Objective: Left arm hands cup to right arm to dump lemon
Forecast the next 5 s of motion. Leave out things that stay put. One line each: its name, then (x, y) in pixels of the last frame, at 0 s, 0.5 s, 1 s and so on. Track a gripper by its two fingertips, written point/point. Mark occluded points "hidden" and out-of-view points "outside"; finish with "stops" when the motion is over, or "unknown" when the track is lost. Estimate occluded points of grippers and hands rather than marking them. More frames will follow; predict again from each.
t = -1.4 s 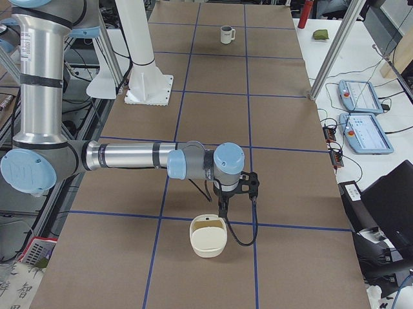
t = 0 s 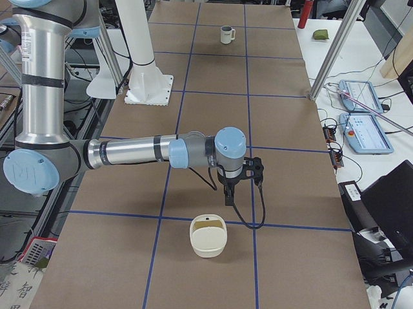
white mug: (226, 35) (226, 35) (226, 35) (226, 35) (226, 35) (229, 34) (234, 31) (241, 28) (250, 29) (256, 36) (258, 48)
robot's left gripper: outside/(243, 5) (238, 11)/(238, 16) (231, 20)/(232, 24) (228, 24)/(228, 29) (226, 27)/(227, 31) (226, 31)/(226, 33) (226, 32)/(226, 32) (238, 25)/(238, 25) (249, 23)/(249, 23) (253, 31)/(253, 32) (254, 44)/(254, 44)
robot's right gripper: (229, 179)/(229, 201) (232, 173)/(234, 195) (232, 171)/(234, 193) (232, 168)/(234, 190) (232, 168)/(234, 190) (232, 167)/(234, 189) (235, 160)/(239, 181) (252, 136)/(260, 156) (265, 114)/(275, 128) (259, 90)/(269, 103) (242, 74)/(253, 84)

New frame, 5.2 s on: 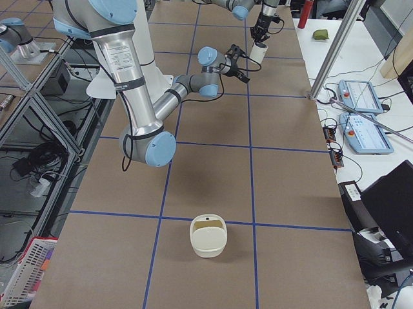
white mug: (258, 53) (254, 58) (250, 63) (246, 68) (243, 70) (240, 71) (239, 72) (238, 72) (238, 72) (237, 73) (240, 76)
robot's left gripper: (253, 49)/(254, 49) (251, 54)/(251, 54) (246, 58)/(247, 58) (241, 63)/(242, 63) (239, 65)/(239, 65) (237, 65)/(238, 66) (235, 67)/(235, 67) (235, 67)/(235, 67) (235, 67)/(235, 67) (232, 62)/(238, 66) (241, 54)/(251, 58)

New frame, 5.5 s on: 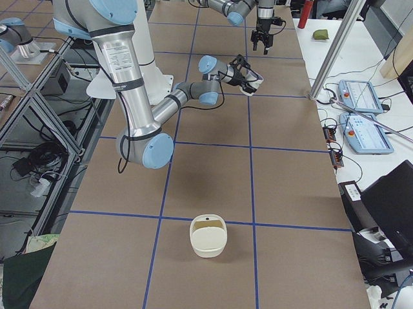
white mug: (251, 84) (250, 110) (245, 137) (230, 163) (223, 176) (217, 189) (214, 196) (214, 196) (213, 198) (211, 199) (209, 199)
robot's right gripper: (249, 82)/(256, 91) (259, 108)/(264, 120) (243, 133)/(248, 147) (227, 162)/(231, 179) (215, 180)/(217, 201) (215, 180)/(213, 201) (217, 184)/(212, 202) (219, 186)/(212, 199) (220, 190)/(212, 200) (221, 193)/(212, 198) (216, 198)/(207, 197)

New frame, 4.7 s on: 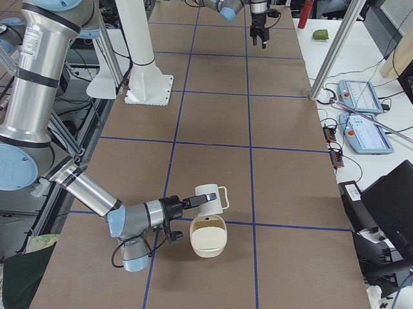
white mug: (210, 200) (207, 198) (205, 196) (203, 195) (204, 194) (203, 194) (201, 194) (207, 193) (220, 187) (254, 163) (273, 140)
robot's right gripper: (217, 196)/(208, 198) (215, 198)/(206, 196) (212, 195)/(203, 190) (211, 194)/(202, 188) (211, 191)/(203, 189) (209, 186)/(204, 193) (203, 182)/(202, 198) (201, 185)/(203, 205) (218, 179)/(221, 201) (250, 152)/(253, 175) (277, 139)/(284, 157)

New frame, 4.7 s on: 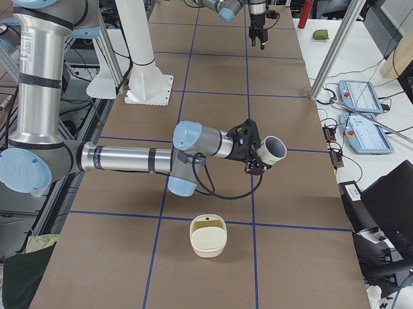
white mug: (270, 151) (276, 130) (281, 110) (269, 100) (257, 90) (250, 82) (249, 79) (249, 75) stops
robot's left gripper: (254, 48)/(262, 51) (253, 48)/(261, 51) (249, 53)/(256, 56) (247, 55)/(254, 58) (246, 58)/(254, 59) (246, 62)/(255, 62) (248, 62)/(256, 63) (248, 60)/(256, 60) (246, 62)/(254, 62) (243, 65)/(250, 66) (243, 68)/(248, 69)
robot's right gripper: (265, 146)/(271, 166) (282, 133)/(290, 147) (278, 110)/(285, 117) (261, 92)/(266, 96) (250, 86)/(255, 89) (248, 83)/(252, 86) (247, 78)/(251, 80) (247, 76)/(251, 78) stops

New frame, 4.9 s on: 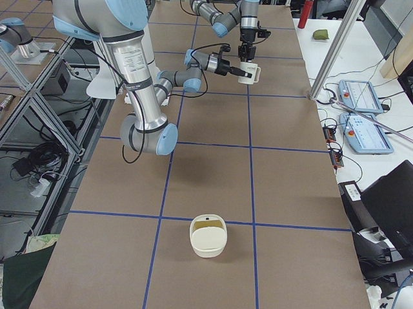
white mug: (248, 73) (248, 73) (248, 73) (248, 73) (248, 73) (250, 73) (260, 65) (273, 53) (279, 42) (284, 32) (265, 30)
robot's left gripper: (243, 68)/(248, 69) (243, 69)/(247, 70) (244, 70)/(246, 70) (244, 70)/(246, 70) (245, 70)/(245, 70) (246, 69)/(246, 69) (254, 61)/(255, 61) (272, 50)/(273, 50) (284, 34)/(284, 34) (280, 28)/(280, 28) (264, 25)/(264, 25)
robot's right gripper: (248, 75)/(252, 76) (248, 75)/(252, 77) (248, 75)/(252, 76) (248, 75)/(252, 76) (248, 75)/(252, 77) (247, 75)/(252, 77) (247, 75)/(252, 77) (250, 75)/(255, 78) (269, 75)/(275, 83) (279, 77)/(285, 90) (277, 81)/(281, 97)

